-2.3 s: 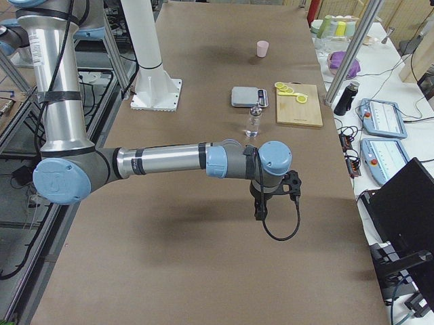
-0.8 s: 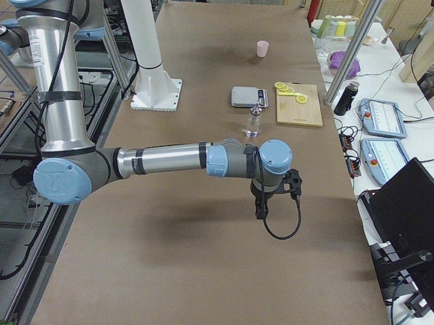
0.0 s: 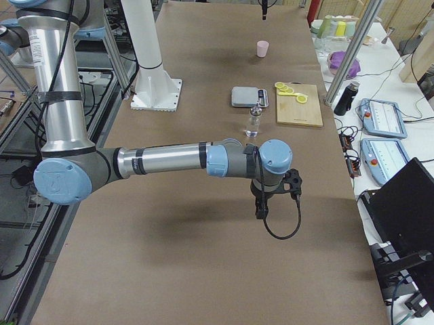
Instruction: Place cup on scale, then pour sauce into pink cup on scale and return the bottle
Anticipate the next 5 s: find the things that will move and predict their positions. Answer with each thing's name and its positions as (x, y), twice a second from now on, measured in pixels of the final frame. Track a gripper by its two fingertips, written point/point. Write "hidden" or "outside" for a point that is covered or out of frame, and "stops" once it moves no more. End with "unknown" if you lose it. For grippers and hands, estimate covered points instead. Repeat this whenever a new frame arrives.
robot's left gripper: (262, 15)/(262, 22) (263, 31)/(264, 37) (264, 37)/(265, 43) (261, 41)/(262, 47) (261, 44)/(261, 46) (263, 42)/(263, 43) (268, 41)/(268, 42) (263, 57)/(263, 57) (255, 71)/(255, 71) (247, 80)/(248, 80) (246, 79)/(248, 82)
robot's right gripper: (257, 189)/(258, 213) (257, 189)/(259, 213) (258, 188)/(260, 212) (258, 188)/(260, 212) (258, 187)/(260, 211) (259, 186)/(261, 209) (262, 176)/(266, 200) (269, 157)/(276, 179) (273, 137)/(280, 157) (271, 126)/(278, 144) (269, 120)/(277, 138)

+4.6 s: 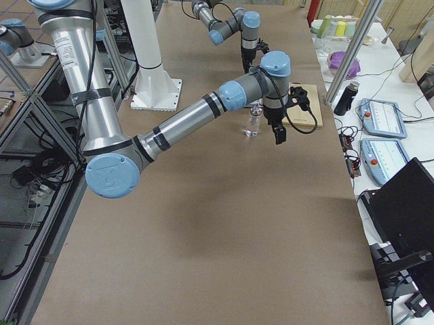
clear glass sauce bottle: (254, 121) (254, 121) (254, 121) (254, 121) (254, 121) (254, 121) (254, 121) (254, 121) (255, 120) (258, 116) (261, 111)
robot's left gripper: (246, 81)/(246, 81) (246, 75)/(249, 81) (253, 56)/(256, 63) (259, 40)/(261, 47) (260, 38)/(262, 45) stops
robot's right gripper: (271, 125)/(278, 143) (267, 114)/(275, 131) (254, 94)/(259, 109) (239, 101)/(244, 115) (235, 111)/(240, 124) (239, 118)/(244, 130) (243, 118)/(248, 130) (248, 119)/(252, 130) (252, 117)/(256, 128) (256, 119)/(260, 126) (262, 113)/(266, 119)

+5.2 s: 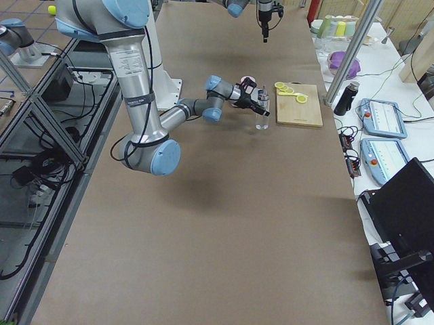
clear glass sauce bottle: (262, 110) (260, 105) (258, 99) (256, 94) (256, 92) (257, 90) (257, 89) (256, 91) (256, 94) (254, 100) (253, 112)
robot's right gripper: (264, 110)/(269, 115) (261, 102)/(266, 100) (257, 99)/(261, 93) (258, 97)/(262, 88) (260, 96)/(263, 86) (260, 94)/(263, 84) (260, 93)/(262, 83) (259, 93)/(262, 84) (258, 94)/(262, 90) (256, 103)/(260, 104) (257, 111)/(259, 117)

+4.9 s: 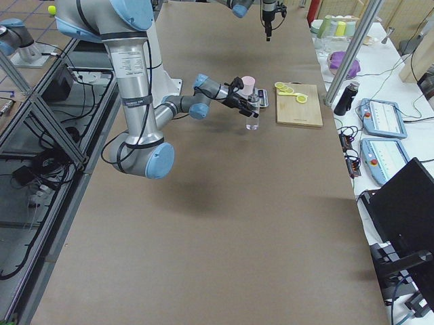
clear glass sauce bottle: (253, 111) (255, 114) (256, 118) (258, 121) (258, 123) (259, 124) (260, 124) (259, 125) stops
robot's right gripper: (256, 111)/(258, 116) (262, 113)/(263, 120) (262, 115)/(263, 124) (261, 119)/(263, 128) (261, 123)/(263, 131) (263, 120)/(265, 128) (263, 122)/(265, 130) (262, 122)/(264, 131) (261, 123)/(263, 131) (259, 119)/(262, 131) (242, 122)/(245, 134)

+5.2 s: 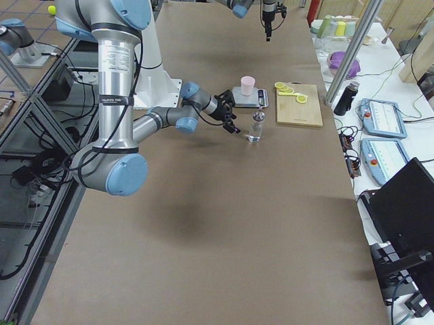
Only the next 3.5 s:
robot's left gripper: (265, 35)/(266, 43) (265, 35)/(266, 43) (272, 21)/(272, 30) outside/(275, 3) outside/(267, 1) outside/(261, 2) stops
robot's right gripper: (235, 119)/(239, 132) (241, 117)/(243, 133) (256, 141)/(260, 156) (251, 172)/(254, 191) (252, 189)/(251, 211) (251, 193)/(248, 216) (252, 197)/(248, 220) (253, 196)/(248, 220)

